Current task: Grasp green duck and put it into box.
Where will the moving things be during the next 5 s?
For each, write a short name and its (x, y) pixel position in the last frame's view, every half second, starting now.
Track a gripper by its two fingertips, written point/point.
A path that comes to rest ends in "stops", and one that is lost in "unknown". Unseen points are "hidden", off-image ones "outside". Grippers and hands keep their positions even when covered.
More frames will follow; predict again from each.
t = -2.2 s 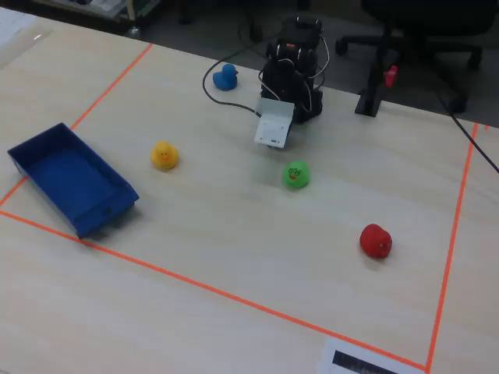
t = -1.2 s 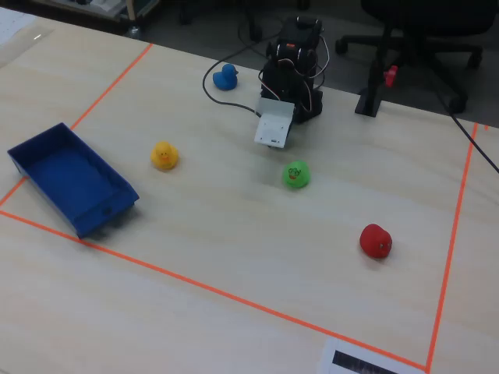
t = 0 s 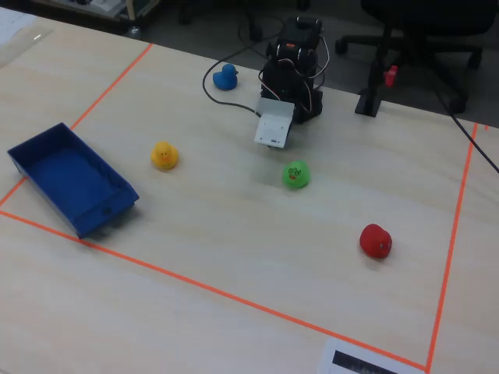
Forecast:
gripper: (272, 149)/(273, 149) (272, 149)/(273, 149) (272, 149)/(273, 149) (272, 149)/(273, 149) (272, 149)/(273, 149) (273, 149)/(274, 149) (274, 142)/(284, 144) (279, 163)/(306, 164) (281, 166)/(312, 167) (281, 177)/(315, 178) (281, 181)/(308, 183)

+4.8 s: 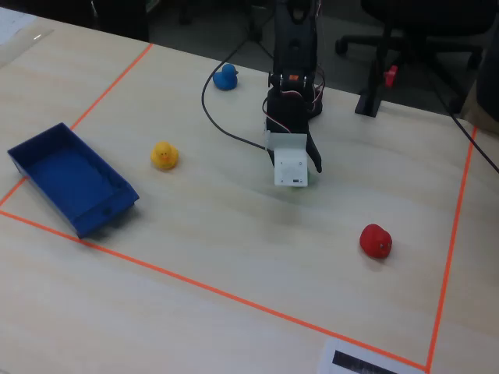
green rubber duck: (296, 175) (292, 176) (292, 174) (290, 173) hidden hidden (222, 162) (122, 141) (88, 164) (80, 191) (76, 204)
gripper: (281, 178)/(315, 179) (272, 187)/(285, 188) (271, 176)/(288, 177) (273, 179)/(291, 181) (271, 177)/(286, 179) (267, 171)/(271, 171) (242, 166)/(246, 167) (95, 143)/(97, 146) (61, 168)/(63, 170) (66, 185)/(72, 193) (92, 146)/(94, 150)

